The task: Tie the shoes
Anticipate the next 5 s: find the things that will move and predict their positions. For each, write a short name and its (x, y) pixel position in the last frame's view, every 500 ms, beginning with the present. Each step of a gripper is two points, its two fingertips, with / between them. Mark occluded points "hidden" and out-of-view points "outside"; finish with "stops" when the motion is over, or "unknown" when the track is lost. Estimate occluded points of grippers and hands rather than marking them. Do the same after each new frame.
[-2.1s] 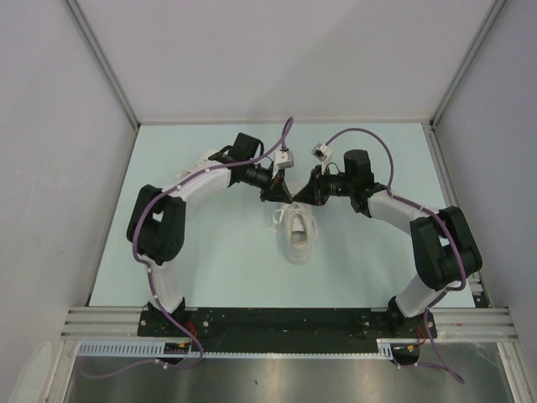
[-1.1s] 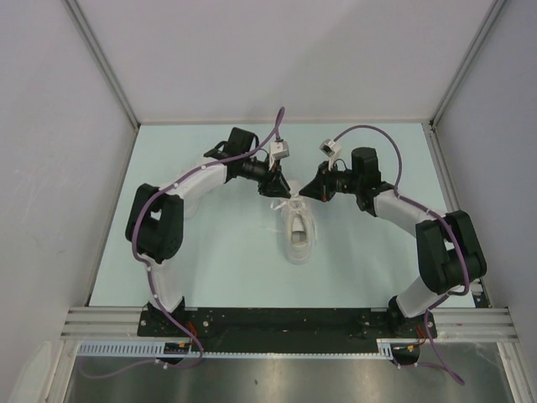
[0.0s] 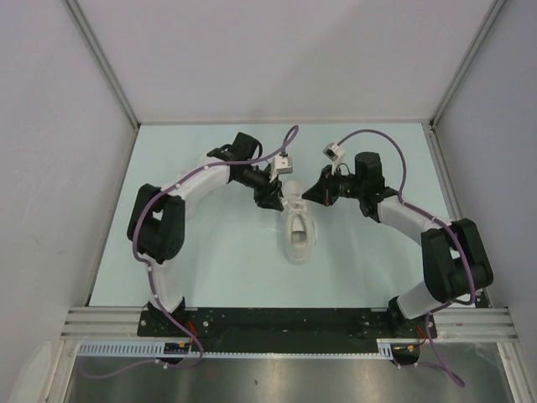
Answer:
robot's left gripper: (284, 199)/(284, 209) (282, 211)/(282, 211) (274, 218)/(274, 218) (270, 217)/(270, 217) (267, 221)/(267, 221) (266, 220)/(266, 220) (265, 208)/(267, 218) (289, 211)/(286, 223) (295, 222)/(287, 231) (299, 222)/(292, 230) (299, 225)/(293, 231)
robot's right gripper: (303, 195)/(303, 195) (310, 194)/(310, 194) (323, 200)/(323, 200) (335, 202)/(335, 202) (343, 205)/(343, 205) (345, 210)/(345, 210) (336, 205)/(336, 205) (333, 199)/(333, 199) stops

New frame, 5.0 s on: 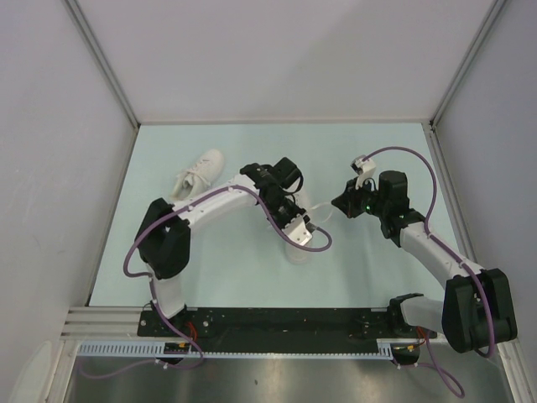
robot's left gripper: (299, 226)/(293, 231) (296, 230)/(296, 230) (283, 221)/(283, 221) (270, 231)/(270, 231) (261, 243)/(261, 243) (257, 248)/(257, 248) (258, 247)/(258, 247) (258, 247)/(258, 247) (259, 246)/(259, 246) (255, 252)/(255, 252) (262, 199)/(263, 207)
robot's right gripper: (332, 201)/(332, 201) (333, 201)/(333, 201) (328, 203)/(328, 203) (322, 204)/(322, 204) (319, 204)/(327, 199) (312, 211)/(317, 208) (306, 216)/(309, 215) (309, 216)/(313, 216) (312, 217)/(312, 217) (321, 201)/(321, 201) (318, 205)/(318, 205)

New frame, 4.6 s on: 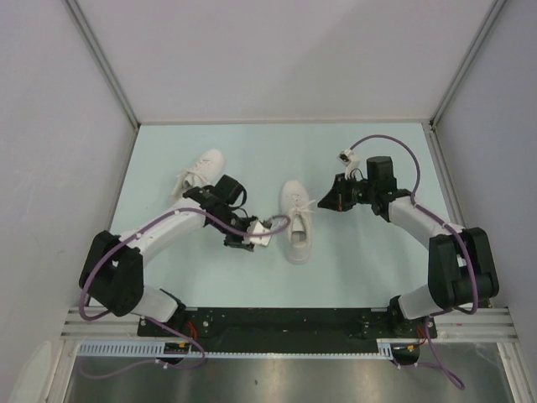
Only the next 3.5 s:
robot's left gripper: (256, 243)/(253, 250) (276, 196)/(277, 204) (292, 203)/(293, 211) (296, 210)/(296, 210) (286, 210)/(286, 210) (284, 213)/(284, 213) (281, 210)/(282, 214) (251, 109)/(268, 129)
robot's right gripper: (318, 204)/(318, 204) (319, 204)/(319, 204) (321, 203)/(321, 203) (323, 203)/(323, 203) (330, 206)/(330, 206) (334, 208)/(334, 208) (329, 212)/(329, 211) (336, 146)/(358, 134)

